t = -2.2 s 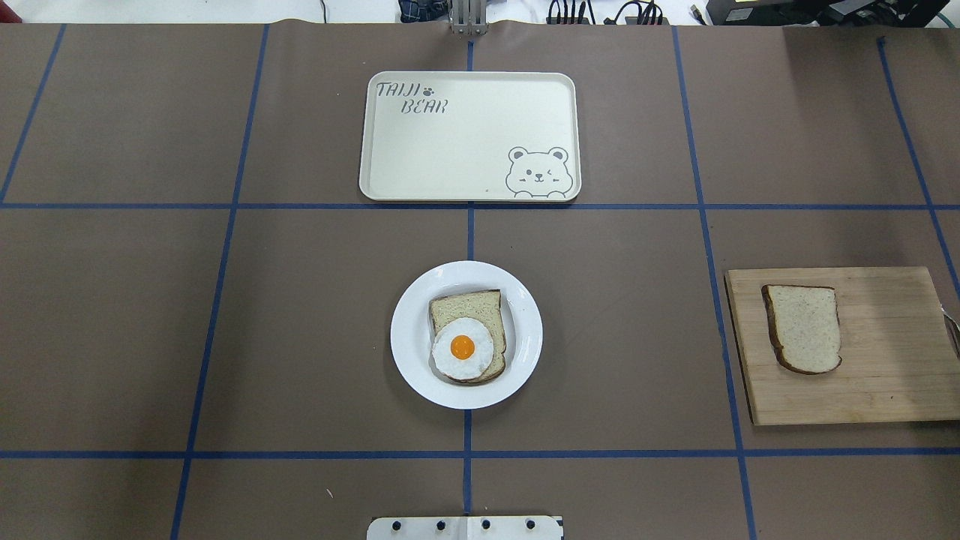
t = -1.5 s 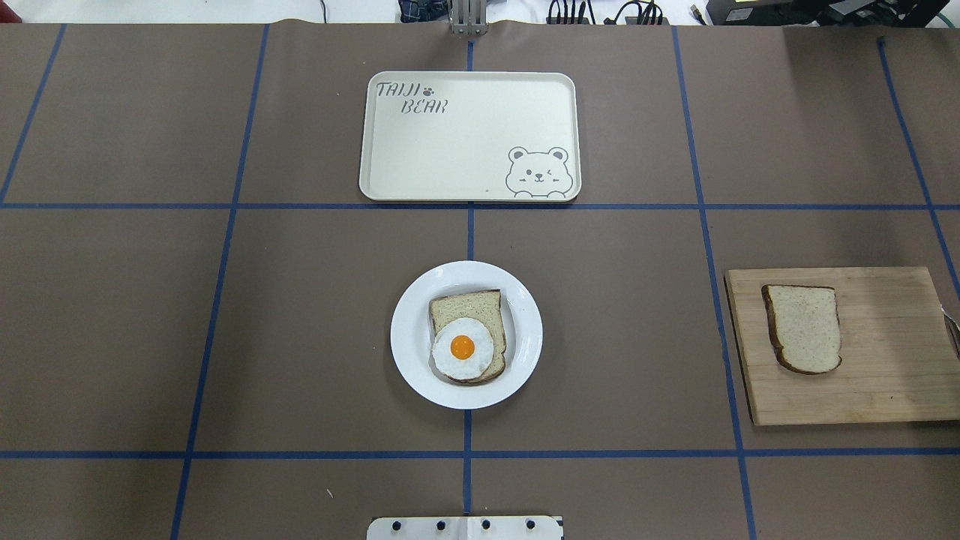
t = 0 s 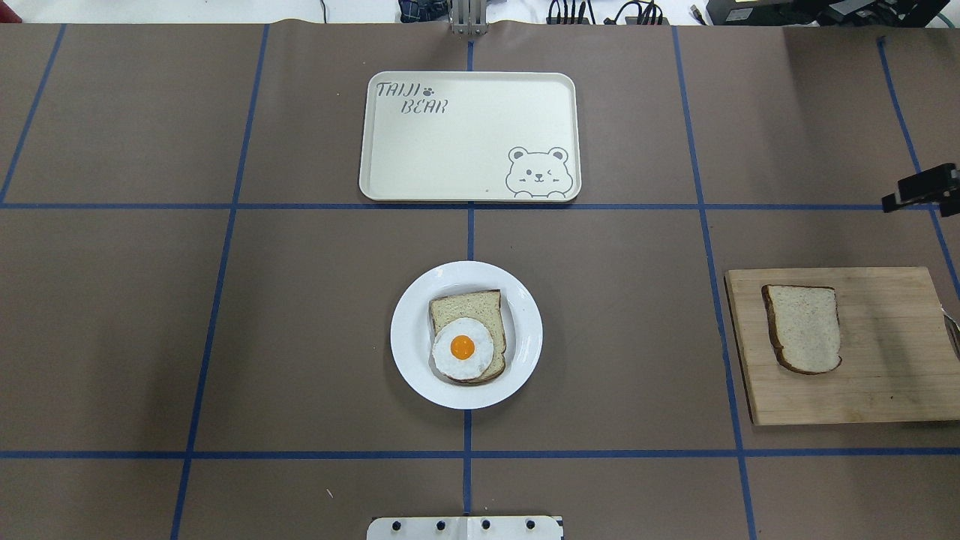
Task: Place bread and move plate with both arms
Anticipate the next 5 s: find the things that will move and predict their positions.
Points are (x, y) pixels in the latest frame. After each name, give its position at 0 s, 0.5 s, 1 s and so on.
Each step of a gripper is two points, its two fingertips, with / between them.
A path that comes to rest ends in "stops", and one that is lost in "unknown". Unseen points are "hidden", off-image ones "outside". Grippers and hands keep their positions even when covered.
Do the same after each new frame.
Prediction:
plain bread slice: (802, 328) (802, 328) (802, 328) (802, 328) (802, 328) (802, 328) (800, 329) (801, 329) (781, 319) (688, 302) (596, 285)
robot's right gripper: (889, 205)/(942, 208) (819, 256)/(864, 264) (807, 284)/(839, 289) (811, 300)/(839, 303) (814, 304)/(837, 306) (808, 307)/(829, 309) (812, 308)/(818, 309) (813, 310)/(818, 310) (834, 294)/(838, 295) (793, 246)/(796, 247) (649, 225)/(653, 227)

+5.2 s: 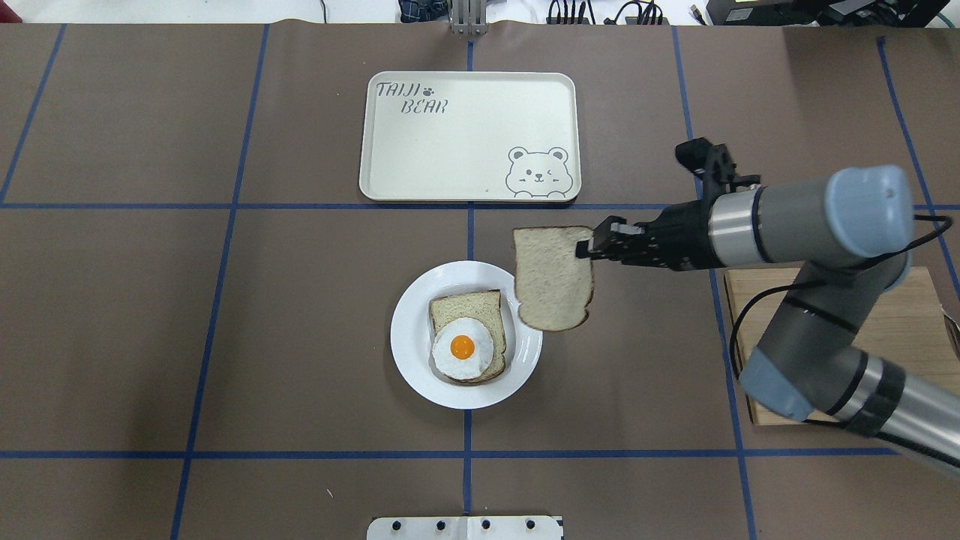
plain bread slice: (554, 278) (495, 320) (469, 334) (465, 332) stops
robot's left gripper: outside outside outside outside outside outside outside/(35, 178) (90, 225)/(128, 214) (201, 282)/(237, 270) (315, 345)/(353, 333) (385, 357)/(411, 348)
robot's right gripper: (581, 247)/(585, 249) (498, 305)/(502, 306) (486, 310)/(490, 310) (481, 299)/(489, 300) (486, 236)/(528, 244) (604, 143)/(657, 155) (801, 135)/(858, 123) outside outside outside outside

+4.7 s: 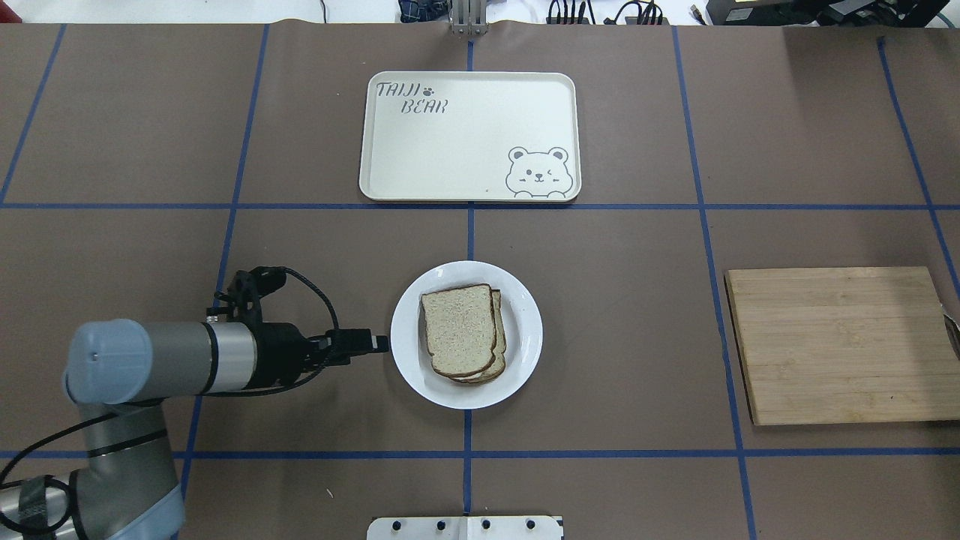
plain bread slice: (459, 330) (459, 330) (459, 330) (465, 329) (473, 327) (473, 327) (473, 327) (475, 327) (480, 326) (479, 296) (455, 194)
white round plate: (466, 334) (466, 334) (466, 334) (472, 333) (478, 332) (478, 332) (478, 332) (481, 332) (485, 332) (485, 304) (464, 206)
yellowish bread slice: (468, 336) (468, 336) (468, 336) (474, 335) (482, 333) (482, 333) (482, 333) (484, 333) (488, 334) (486, 307) (467, 210)
fried egg: (462, 348) (462, 348) (462, 348) (468, 347) (475, 345) (475, 345) (475, 345) (478, 345) (482, 345) (482, 317) (464, 218)
robot's left gripper: (349, 355)/(385, 343) (393, 357)/(411, 350) (392, 357)/(409, 351) (402, 354)/(417, 348) (411, 352)/(419, 348) (411, 352)/(419, 348) (411, 353)/(419, 348) (418, 351)/(421, 349) (422, 349)/(424, 348) (424, 332)/(426, 331) (402, 237)/(403, 235)

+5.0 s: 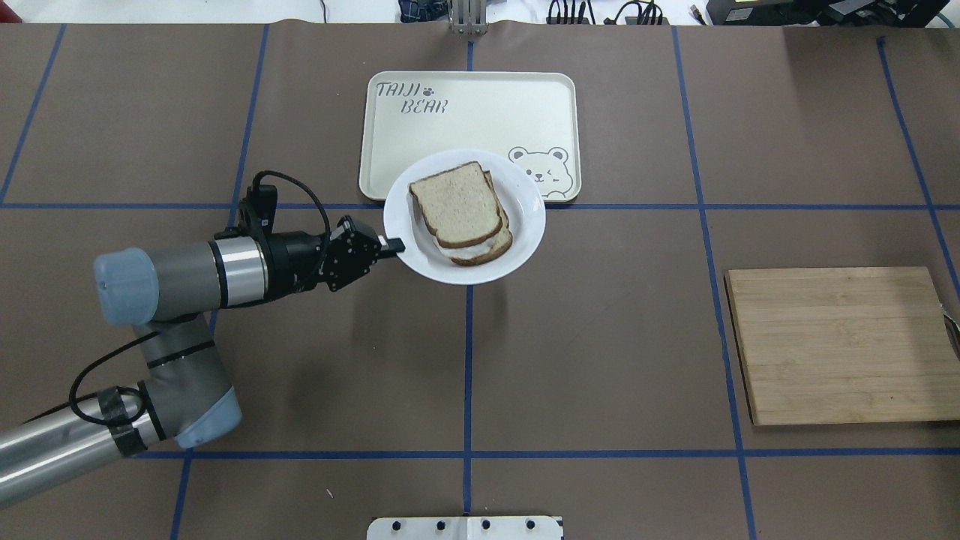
plain bread slice: (456, 204) (446, 113) (448, 95) (462, 101) (462, 110) stops
white round plate: (465, 216) (455, 125) (457, 105) (470, 112) stops
yellowish bread slice: (468, 220) (459, 130) (460, 111) (473, 117) stops
fried egg: (465, 228) (459, 135) (462, 114) (474, 119) (474, 127) stops
robot's left gripper: (404, 249)/(405, 247) (411, 159)/(412, 157) (426, 144)/(426, 142) (441, 150)/(443, 147) (433, 174)/(449, 135) (411, 200)/(440, 165) (356, 218)/(405, 215) (203, 182)/(257, 203) outside/(26, 172) outside outside

